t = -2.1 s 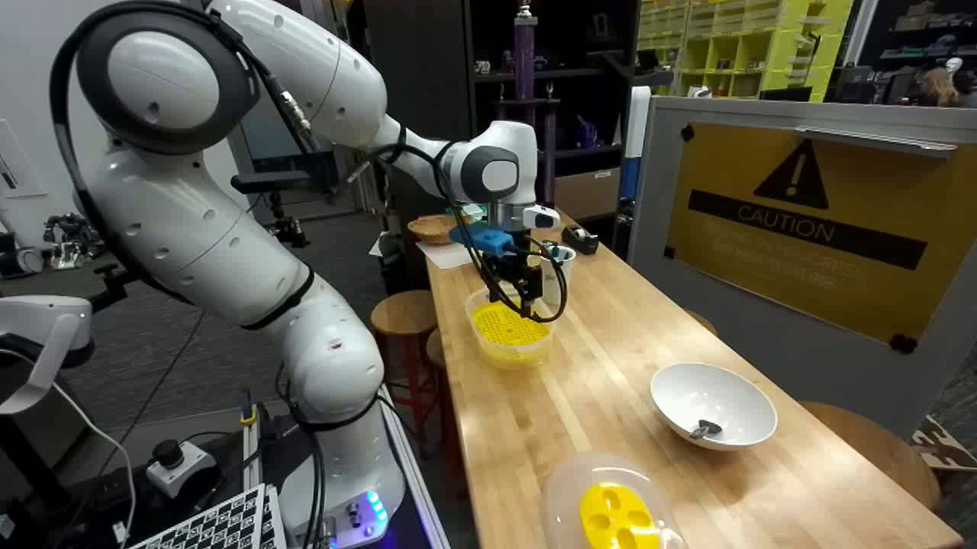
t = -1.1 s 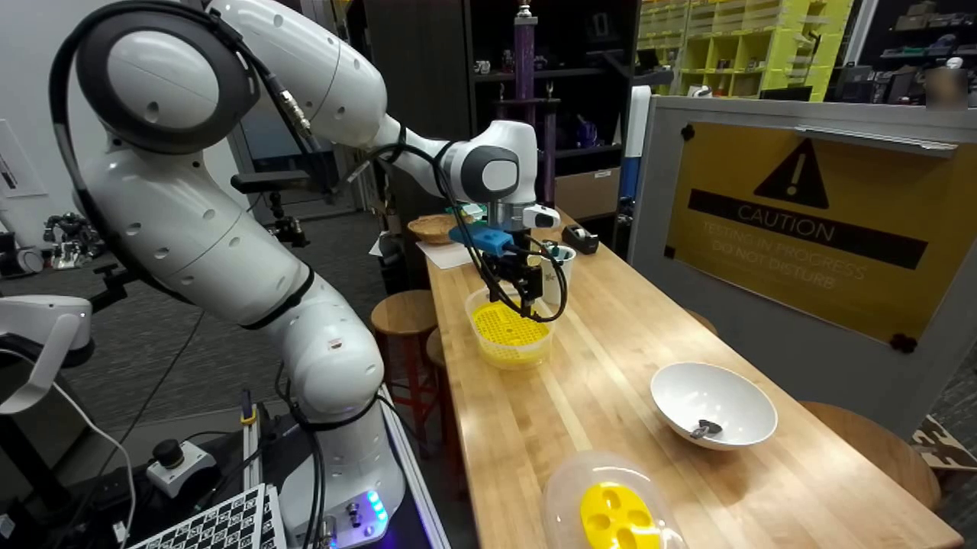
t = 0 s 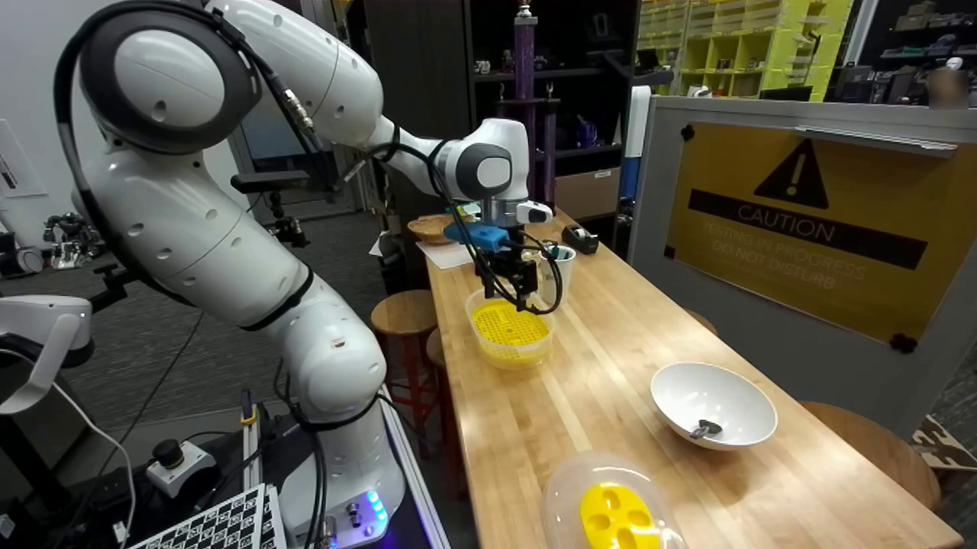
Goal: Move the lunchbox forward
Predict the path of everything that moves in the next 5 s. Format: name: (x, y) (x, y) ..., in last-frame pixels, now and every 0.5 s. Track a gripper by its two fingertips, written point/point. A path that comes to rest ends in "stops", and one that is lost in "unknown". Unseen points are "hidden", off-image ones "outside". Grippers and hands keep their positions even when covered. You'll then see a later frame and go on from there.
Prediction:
gripper: (521, 309)/(491, 297) (517, 292)/(486, 284) (506, 297)/(475, 287) (495, 303)/(468, 292) (494, 289)/(470, 279) (484, 286)/(461, 277) (474, 291)/(451, 283) (467, 298)/(441, 292) (473, 299)/(445, 296) (477, 301)/(448, 301) (477, 304)/(447, 304)

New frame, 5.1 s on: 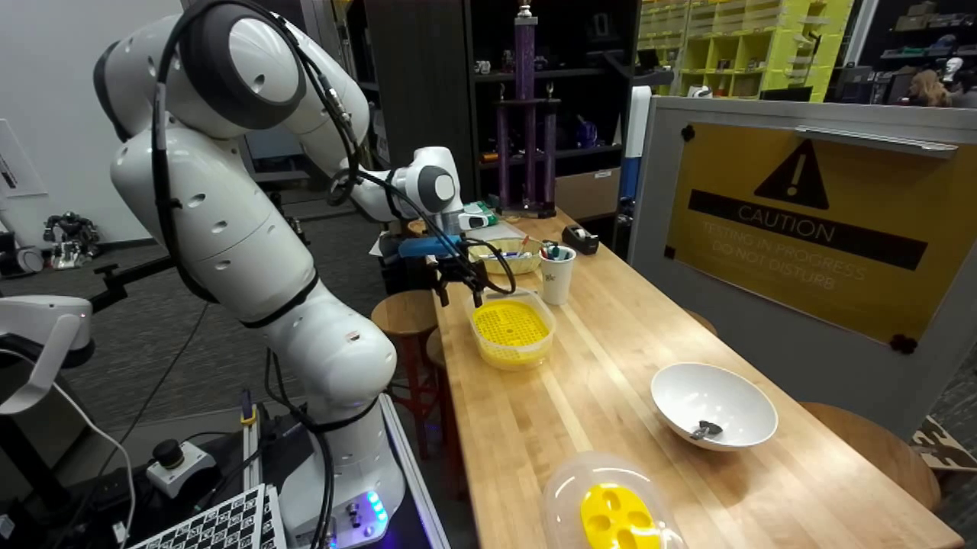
clear lunchbox with yellow insert: (510, 326) (510, 326) (510, 326) (510, 327) (510, 335) (514, 337) (526, 332) (540, 329) (554, 322) (566, 303) (575, 302)
gripper: (478, 305)/(447, 304) (483, 308)/(451, 306) (486, 310)/(454, 308) (484, 312)/(467, 311) (481, 310)/(478, 309) (486, 310)/(483, 309) (499, 302)/(496, 302) (514, 296)/(511, 295) (528, 291)/(525, 291) (541, 270)/(538, 269) (547, 267)/(544, 266)

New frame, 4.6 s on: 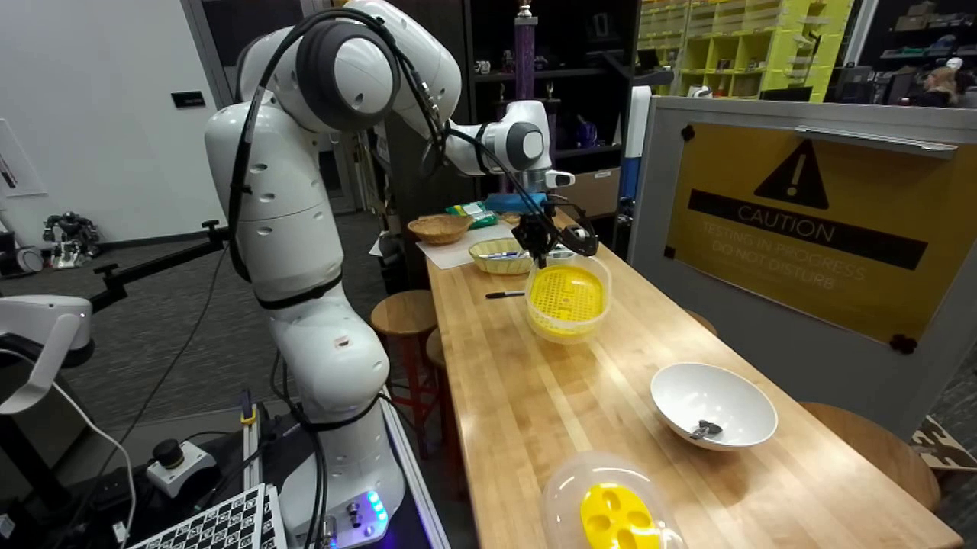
clear lunchbox with yellow insert: (568, 299) (577, 303) (592, 306) (601, 300) (606, 303) (607, 314) stops
gripper: (542, 267)/(539, 266) (550, 269)/(547, 268) (571, 274)/(568, 273) (580, 265)/(576, 265) (584, 269)/(581, 268) (590, 270)/(586, 269) (599, 265)/(582, 260) (609, 261)/(581, 254) (611, 260)/(584, 252) (613, 259)/(587, 250) (623, 259)/(597, 250)

